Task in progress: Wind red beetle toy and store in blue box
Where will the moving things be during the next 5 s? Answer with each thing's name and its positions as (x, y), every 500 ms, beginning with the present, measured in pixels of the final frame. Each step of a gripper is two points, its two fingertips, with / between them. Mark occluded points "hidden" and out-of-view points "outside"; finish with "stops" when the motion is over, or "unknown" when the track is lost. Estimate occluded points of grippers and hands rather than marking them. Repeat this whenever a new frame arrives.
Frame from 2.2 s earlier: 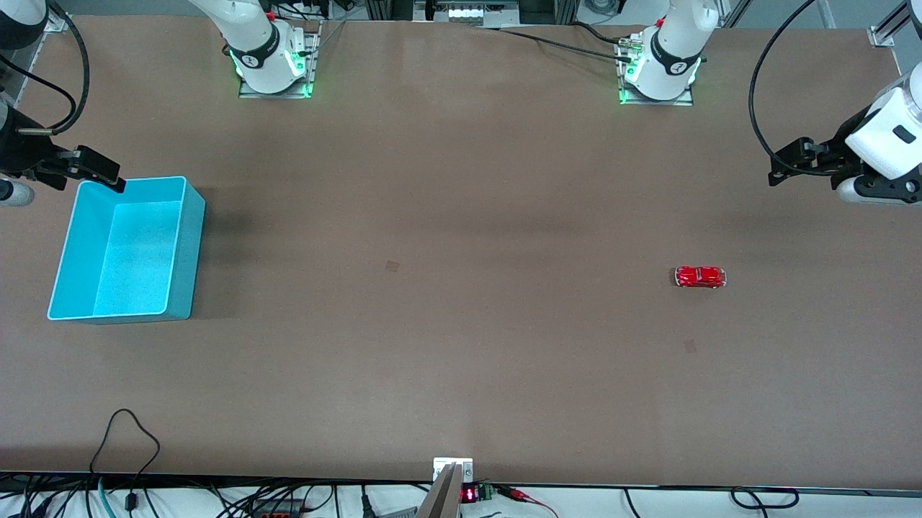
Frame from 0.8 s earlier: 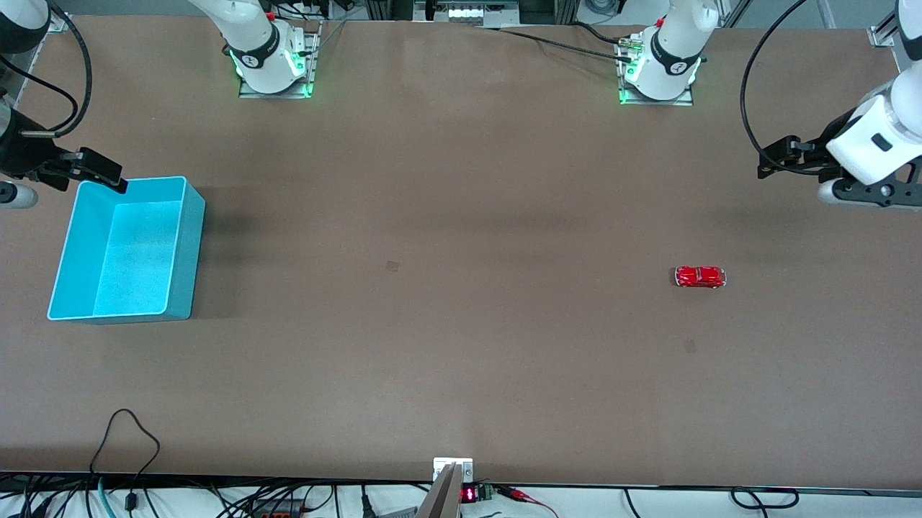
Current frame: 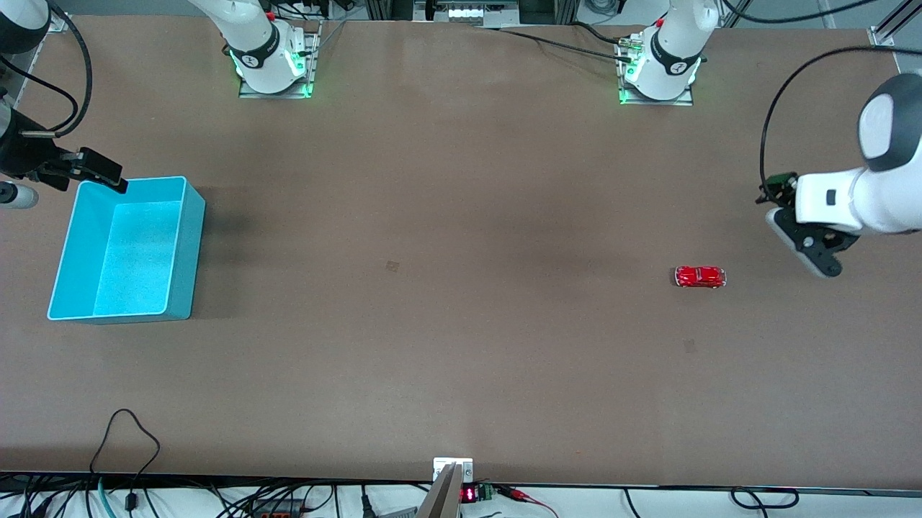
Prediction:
red beetle toy car: (700, 276) (700, 276) (700, 276) (700, 277) (700, 278) (707, 279) (729, 279) (752, 279) (650, 276) (547, 274) (444, 270)
robot's left gripper: (761, 200)/(794, 236) (740, 249)/(755, 289) (714, 257)/(718, 294) (703, 258)/(707, 292) (703, 269)/(705, 285) (706, 269)/(709, 285) (743, 269)/(746, 286) (758, 270)/(761, 286) (754, 261)/(757, 295) (769, 236)/(781, 275) (784, 214)/(805, 254)

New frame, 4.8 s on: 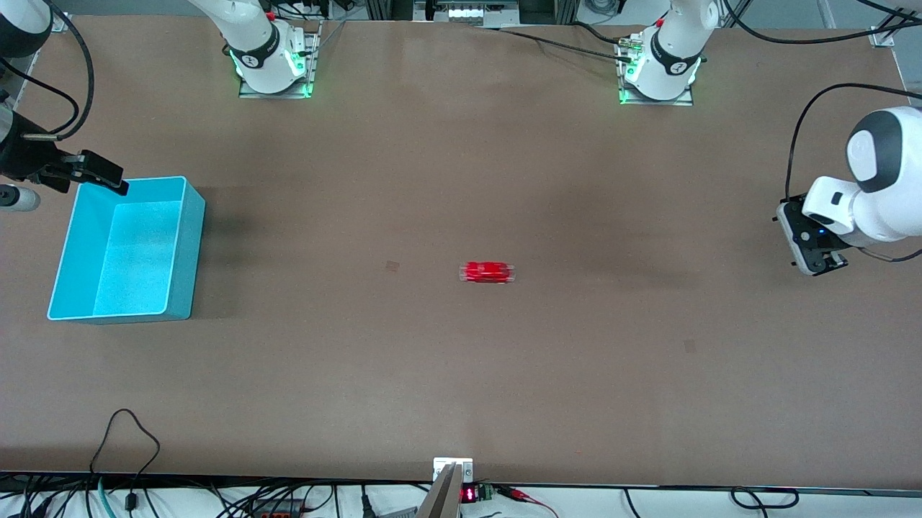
red beetle toy car: (487, 272) (382, 268) (277, 264) (227, 262) (225, 262) (225, 262) (225, 262) (225, 262) (225, 265) (229, 279) (207, 286)
robot's left gripper: (777, 220)/(795, 260) (782, 206)/(810, 244) (761, 185)/(803, 216) (754, 187)/(802, 212) (759, 202)/(813, 211) (753, 211)/(809, 215) (754, 179)/(810, 183) (756, 190)/(815, 195) (754, 191)/(812, 196) (751, 188)/(809, 194) (746, 187)/(804, 193)
robot's right gripper: (69, 188)/(123, 190) (72, 192)/(125, 195) (90, 200)/(142, 201) (125, 209)/(176, 206) (152, 248)/(198, 232) (186, 264)/(213, 231) (204, 285)/(214, 248) (218, 278)/(224, 243) (223, 275)/(227, 250) (227, 288)/(232, 270) (201, 299)/(216, 281)

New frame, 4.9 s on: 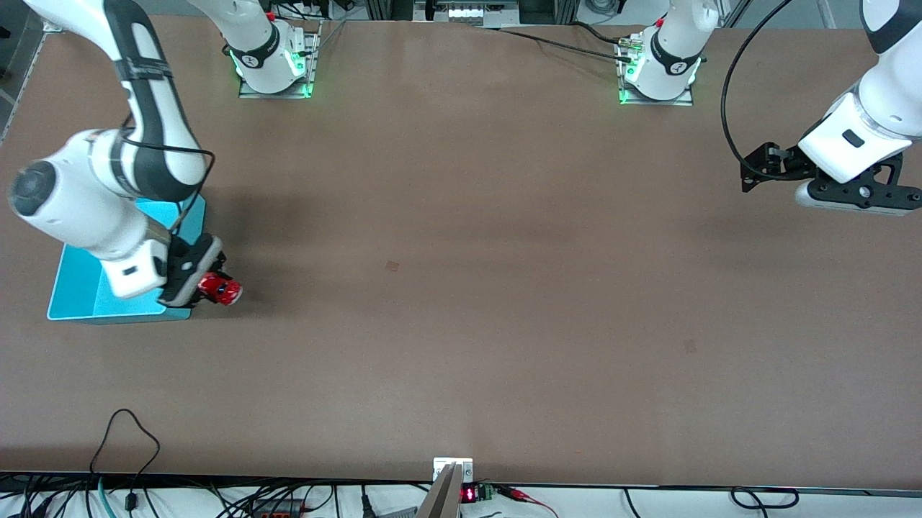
red beetle toy car: (217, 288) (130, 273) (127, 253) (140, 251) stops
robot's right gripper: (212, 299)/(224, 280) (120, 282)/(141, 273) (117, 255)/(135, 253) (131, 254)/(149, 254) (139, 256)/(158, 255) (106, 266)/(143, 264) (93, 279)/(138, 270) (108, 251)/(159, 250) (49, 208)/(100, 211) (58, 192)/(111, 195) (63, 178)/(115, 180)

